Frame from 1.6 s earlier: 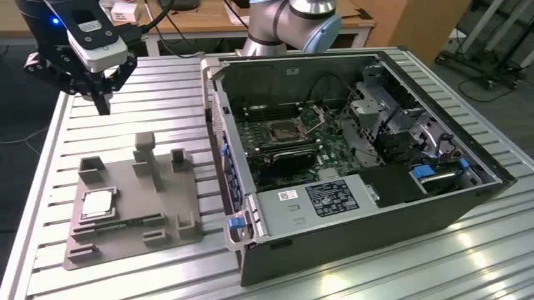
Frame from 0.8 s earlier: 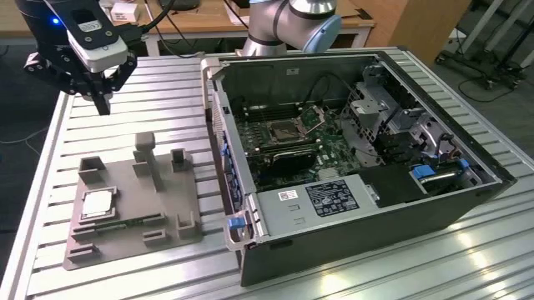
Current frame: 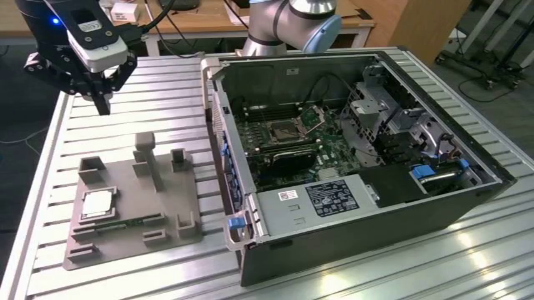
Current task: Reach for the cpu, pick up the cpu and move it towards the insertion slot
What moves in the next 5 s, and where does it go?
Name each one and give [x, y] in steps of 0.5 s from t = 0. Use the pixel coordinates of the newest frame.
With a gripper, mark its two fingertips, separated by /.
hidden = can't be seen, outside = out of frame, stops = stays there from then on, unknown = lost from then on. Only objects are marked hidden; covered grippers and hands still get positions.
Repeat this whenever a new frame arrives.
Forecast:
gripper: [133, 145]/[132, 146] [132, 146]/[131, 146] [128, 146]/[127, 146] [127, 146]/[127, 146] [127, 146]/[127, 146] [125, 147]/[125, 147] [122, 147]/[121, 147] [117, 148]/[117, 148] [113, 150]/[113, 150] [112, 154]/[112, 154] [112, 155]/[112, 155]

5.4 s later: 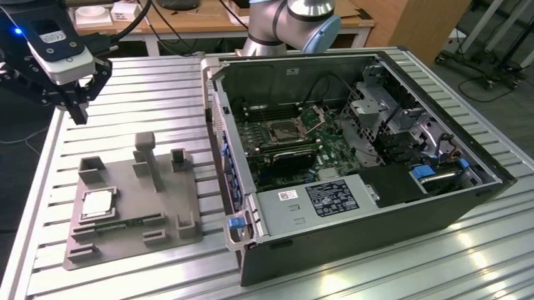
gripper: [112, 155]/[111, 155] [109, 155]/[109, 155] [106, 156]/[105, 156] [102, 156]/[101, 156] [98, 157]/[97, 157] [97, 157]/[97, 157] [97, 157]/[97, 157] [97, 157]/[97, 157] [97, 162]/[96, 162] [97, 166]/[96, 166] [97, 168]/[96, 168]

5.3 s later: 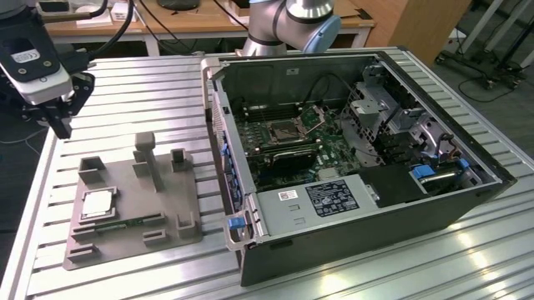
gripper: [97, 169]/[96, 169] [97, 170]/[97, 170] [97, 171]/[97, 171] [97, 172]/[97, 172] [97, 173]/[97, 173] [97, 173]/[96, 173] [96, 174]/[96, 174] [96, 175]/[95, 175] [97, 177]/[96, 177] [98, 183]/[97, 183] [99, 188]/[98, 188]

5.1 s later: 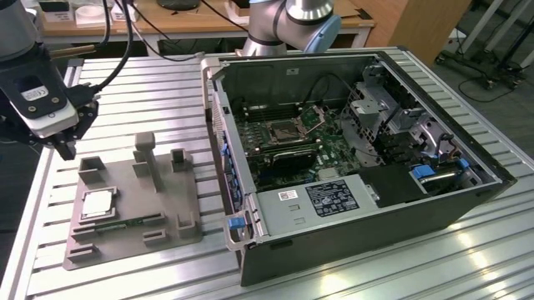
gripper: [99, 188]/[99, 189] [100, 192]/[100, 192] [102, 196]/[101, 196] [103, 199]/[102, 199] [103, 200]/[103, 200] [103, 200]/[103, 200] [108, 199]/[97, 201] [116, 199]/[91, 204] [121, 201]/[88, 207] [123, 204]/[89, 210] [126, 206]/[86, 213]

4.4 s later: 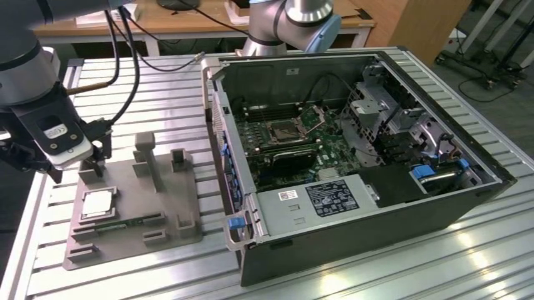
gripper: [122, 204]/[89, 209] [126, 206]/[86, 213] [127, 208]/[87, 215] [127, 209]/[88, 216] [127, 209]/[88, 216] [127, 209]/[88, 216] [127, 210]/[88, 217] [128, 210]/[88, 217] [128, 211]/[89, 218] [128, 213]/[90, 220] [129, 215]/[91, 223]

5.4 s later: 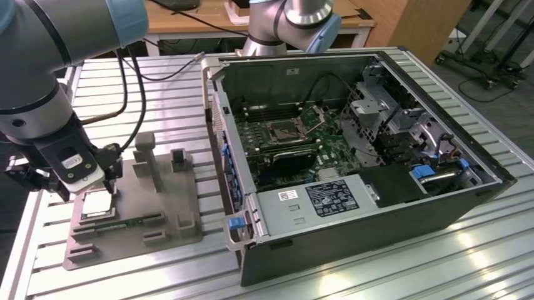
gripper: [130, 218]/[92, 225] [131, 221]/[94, 228] [132, 222]/[95, 229] [132, 224]/[96, 231] [133, 224]/[96, 231] [133, 224]/[96, 232] [133, 225]/[96, 232] [133, 226]/[97, 233] stops

